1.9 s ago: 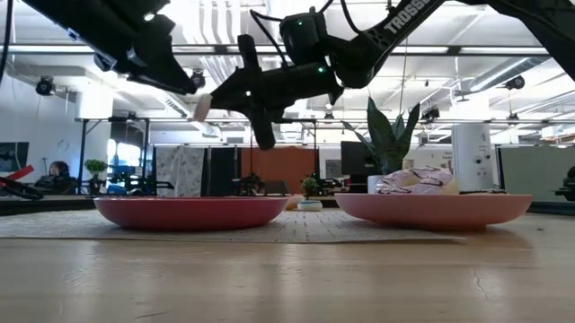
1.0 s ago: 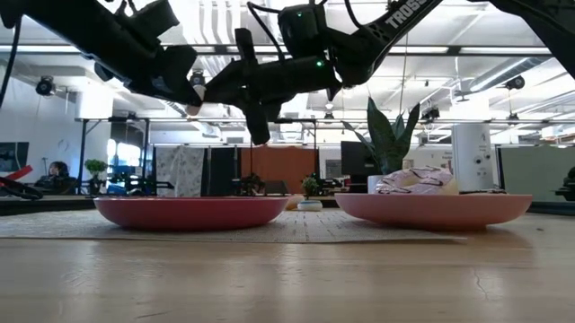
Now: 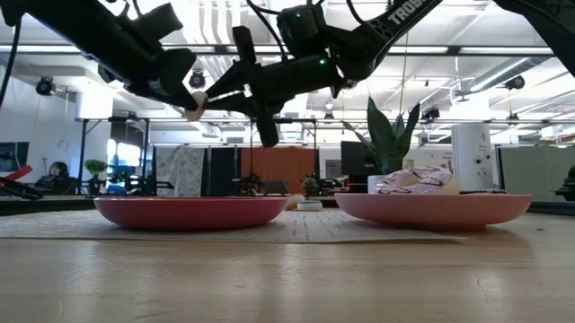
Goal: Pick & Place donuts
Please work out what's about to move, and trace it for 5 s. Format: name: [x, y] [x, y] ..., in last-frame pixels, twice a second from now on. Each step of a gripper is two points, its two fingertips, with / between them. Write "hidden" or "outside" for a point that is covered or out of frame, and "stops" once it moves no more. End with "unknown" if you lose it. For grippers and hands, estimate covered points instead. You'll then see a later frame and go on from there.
small pale peach donut: [197, 106] [196, 142] [195, 172] [194, 193] hidden hidden hidden hidden hidden hidden hidden
robot's left gripper: [195, 105]/[195, 105] [177, 150]/[177, 150] [183, 185]/[183, 185] [185, 198]/[184, 199] [180, 182]/[173, 190] [182, 91]/[182, 85] [168, 69]/[171, 58] [167, 77]/[171, 71] [172, 83]/[177, 78] [173, 89]/[179, 85] [171, 90]/[177, 86]
robot's right gripper: [202, 99]/[203, 105] [231, 83]/[241, 107] [281, 62]/[292, 82] [292, 72]/[304, 92] [294, 72]/[305, 92] [317, 126]/[332, 140] [406, 177]/[421, 179] [404, 189]/[423, 196] [407, 198]/[425, 202] [400, 216]/[416, 219] [395, 194]/[395, 194]

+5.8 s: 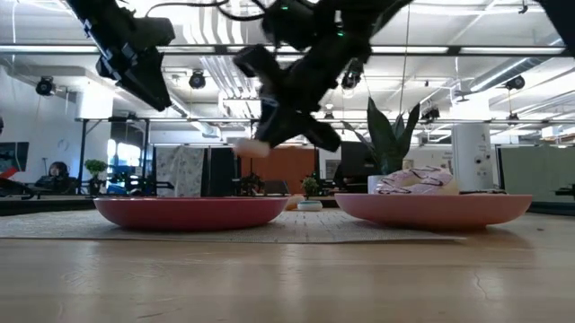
small yellowish donut: [252, 148] [232, 191] [234, 203] hidden hidden hidden hidden hidden hidden [226, 202] [228, 202]
small blue-iced donut: [309, 205] [309, 205] [309, 205] [309, 205] [309, 205] [309, 205] [307, 205] [268, 156] [248, 186] [249, 204] hidden
robot's right gripper: [256, 153]/[257, 154] [237, 193]/[237, 193] [231, 188]/[245, 194] [275, 164]/[289, 167] [306, 185]/[318, 186] [307, 205]/[318, 206] [311, 208]/[311, 208] [275, 159]/[275, 159] [257, 198]/[258, 198] [257, 204]/[265, 206] [258, 159]/[273, 164]

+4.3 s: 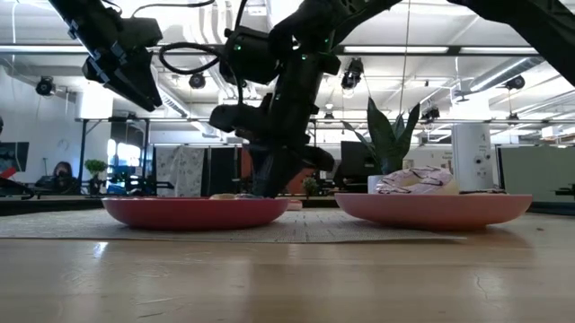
robot's left gripper: [154, 106]/[160, 103] [154, 106]/[160, 103] [154, 106]/[160, 103] [178, 111]/[184, 106] [197, 114]/[202, 106] [195, 110]/[201, 101] [214, 126]/[221, 116] [263, 172]/[270, 168] [276, 197]/[284, 194] [286, 190]/[294, 187] [281, 208]/[289, 205]
robot's right gripper: [260, 205]/[262, 205] [253, 180]/[268, 184] [275, 160]/[289, 165] [292, 168]/[305, 172] [294, 178]/[306, 181] [290, 198]/[301, 202] [309, 131]/[319, 134] [355, 101]/[366, 104] [346, 46]/[355, 52] [347, 38]/[355, 45] [342, 49]/[351, 55]

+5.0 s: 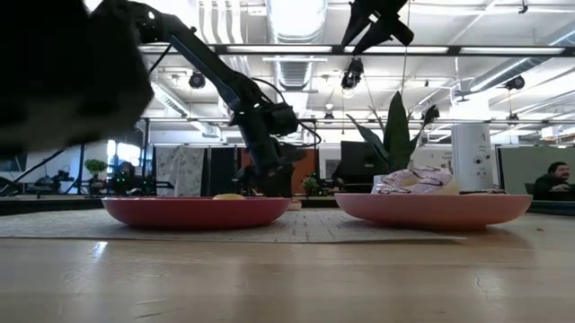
small red-iced donut: [289, 205] [276, 187] [219, 139] [216, 176] [231, 179] [236, 175] [239, 170] [242, 165] [243, 163] [243, 161] [243, 156]
robot's left gripper: [281, 208]/[289, 205] [276, 192]/[277, 192] [223, 141]/[223, 141] [220, 179]/[220, 179] [240, 192]/[239, 189] [247, 183]/[241, 177] [248, 185]/[243, 181] [249, 171]/[245, 167] [248, 162]/[243, 157] [250, 165]/[247, 160] [247, 169]/[241, 162]
robot's right gripper: [342, 49]/[351, 55] [344, 49]/[353, 55] [344, 52]/[353, 58] [340, 60]/[350, 67] [328, 60]/[340, 68] [364, 81]/[378, 91] [306, 83]/[315, 97] [252, 103]/[261, 116] [256, 123]/[263, 131] [254, 104]/[261, 114] [257, 116]/[263, 125]

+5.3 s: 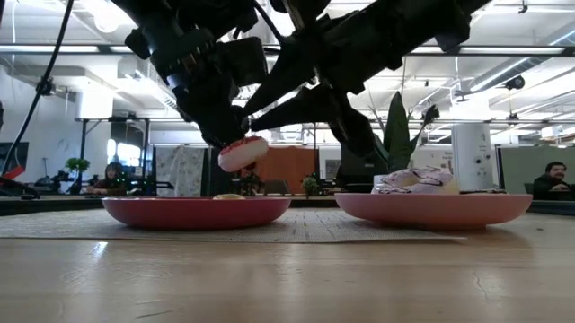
robot's left gripper: [251, 164]/[245, 154] [241, 152]/[234, 142] [224, 103]/[216, 93] [209, 22]/outside outside [150, 49]/[135, 22] [137, 66]/[120, 41] [130, 68]/[112, 43] [122, 53]/[102, 27] [124, 63]/[105, 38] [124, 67]/[105, 42]
robot's right gripper: [246, 117]/[252, 126] [251, 148]/[258, 155] [312, 79]/[317, 86] outside outside [475, 17]/[471, 25] [476, 56]/[471, 63] [473, 69]/[468, 75] [441, 90]/[440, 95] stops

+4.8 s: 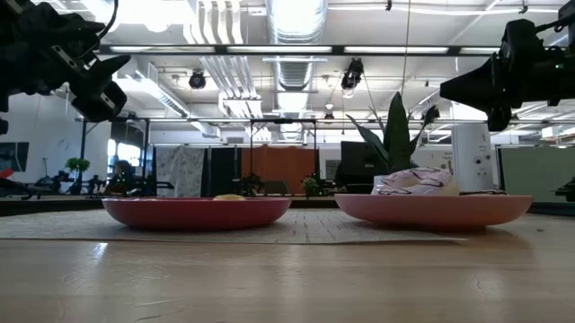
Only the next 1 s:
robot's right gripper: [439, 91]/[439, 95] [448, 78]/[445, 81] [466, 70]/[460, 73]

